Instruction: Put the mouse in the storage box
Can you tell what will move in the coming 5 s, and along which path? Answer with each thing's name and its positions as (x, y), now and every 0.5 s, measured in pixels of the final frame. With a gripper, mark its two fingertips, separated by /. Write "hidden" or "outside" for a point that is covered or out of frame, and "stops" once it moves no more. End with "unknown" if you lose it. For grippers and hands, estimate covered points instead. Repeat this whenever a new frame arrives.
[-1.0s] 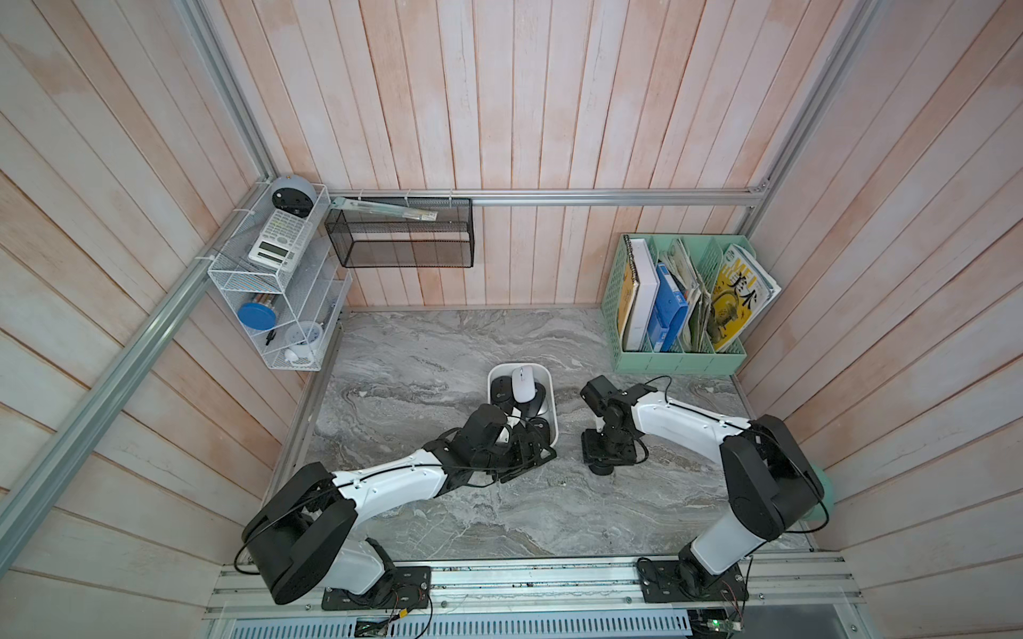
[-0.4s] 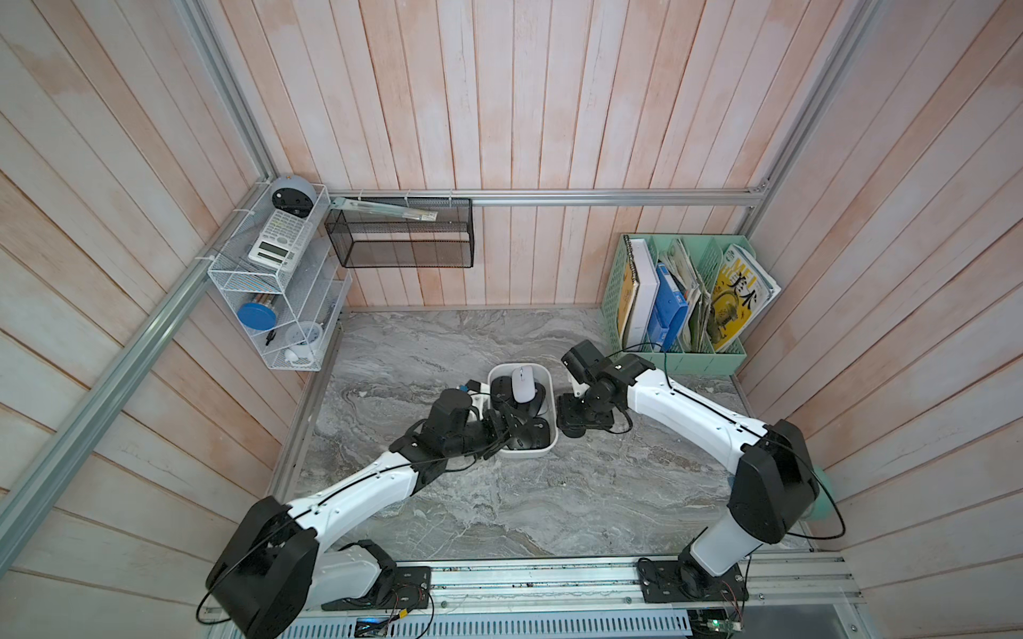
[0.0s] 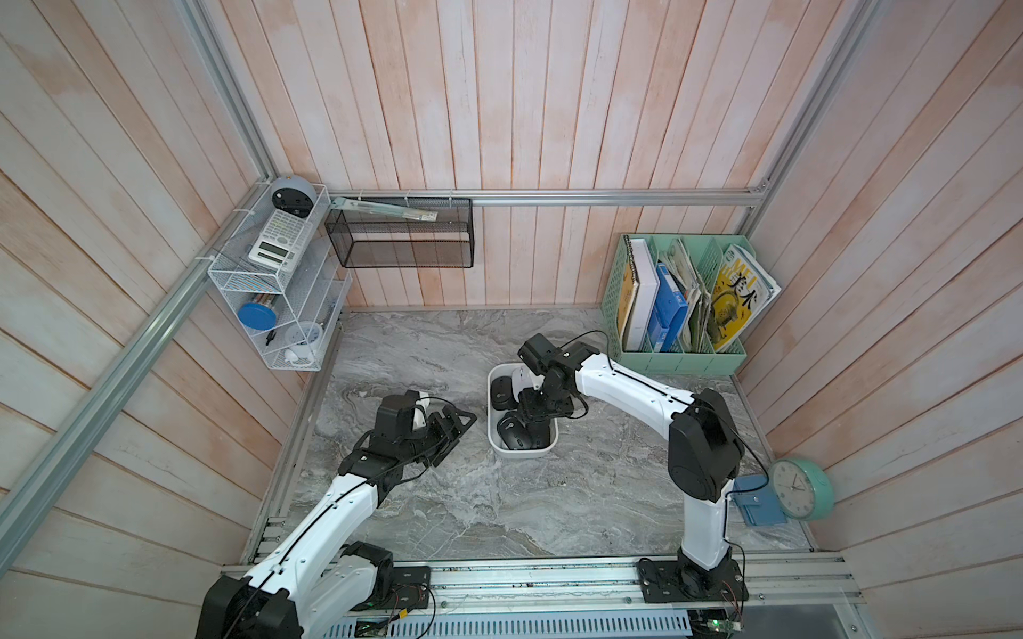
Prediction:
robot's left gripper: (458, 439)/(475, 417) (458, 443)/(475, 421) (458, 446)/(476, 423) (458, 447)/(476, 424) (452, 447)/(473, 425) (416, 407)/(451, 390) (358, 399)/(401, 376) (347, 411)/(390, 397) (353, 411)/(392, 396) (360, 394)/(399, 382) (361, 395)/(400, 383)
robot's right gripper: (523, 419)/(548, 415) (524, 428)/(548, 423) (521, 432)/(548, 426) (521, 431)/(549, 425) (528, 420)/(558, 414) (567, 369)/(602, 367) (609, 342)/(655, 346) (615, 351)/(659, 357) (623, 363)/(664, 367) (606, 372)/(643, 373) (614, 374)/(651, 375)

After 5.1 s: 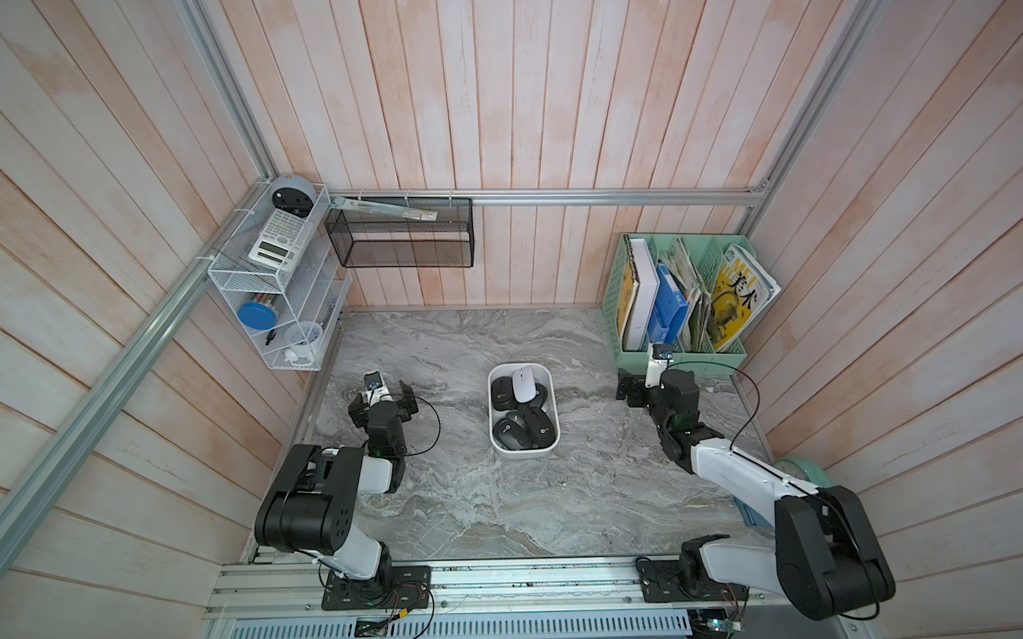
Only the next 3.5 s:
robot's right gripper: (620, 370)/(658, 371) (631, 382)/(670, 380) (641, 393)/(679, 395) stops

